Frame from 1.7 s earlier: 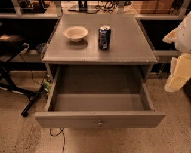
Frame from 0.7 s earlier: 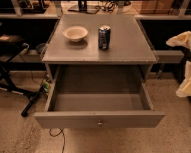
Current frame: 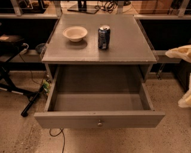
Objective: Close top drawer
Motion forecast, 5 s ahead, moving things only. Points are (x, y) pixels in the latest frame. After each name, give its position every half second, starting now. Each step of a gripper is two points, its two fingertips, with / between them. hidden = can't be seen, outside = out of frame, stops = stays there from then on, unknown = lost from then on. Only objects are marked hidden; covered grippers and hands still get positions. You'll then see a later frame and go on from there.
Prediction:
robot gripper with cream fingers: (167, 53)/(179, 104) (165, 62)/(175, 110) (162, 75)/(168, 105) (161, 89)/(162, 95) (164, 95)/(164, 97) (162, 102)/(162, 104) (159, 108)/(159, 110) (156, 114)/(156, 116) (150, 122)/(150, 124) (147, 125)/(147, 127) (142, 127)/(142, 129)

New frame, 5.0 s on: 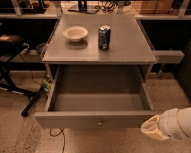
grey drawer with knob: (100, 97) (100, 97) (100, 97) (100, 96) (100, 91) (99, 90) (99, 87) (99, 85) (99, 84) (99, 82) (99, 80)
robot gripper with cream fingers: (142, 127)/(142, 129) (136, 125)/(136, 127) (133, 123)/(133, 125) (131, 121)/(131, 122) (129, 114)/(129, 116) (129, 112)/(129, 114) (127, 108)/(127, 110) (126, 104)/(126, 106) (125, 102)/(125, 104) (124, 98)/(124, 100) (121, 94)/(121, 96)

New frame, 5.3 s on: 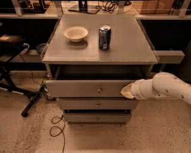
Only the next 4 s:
robot gripper with cream fingers: (121, 91)/(121, 93) (122, 90)/(121, 92) (120, 88)/(120, 90) (120, 88)/(120, 90) (120, 89)/(120, 90) (123, 84)/(116, 99) (126, 81)/(116, 103) (130, 81)/(118, 106) (140, 83)/(124, 113)

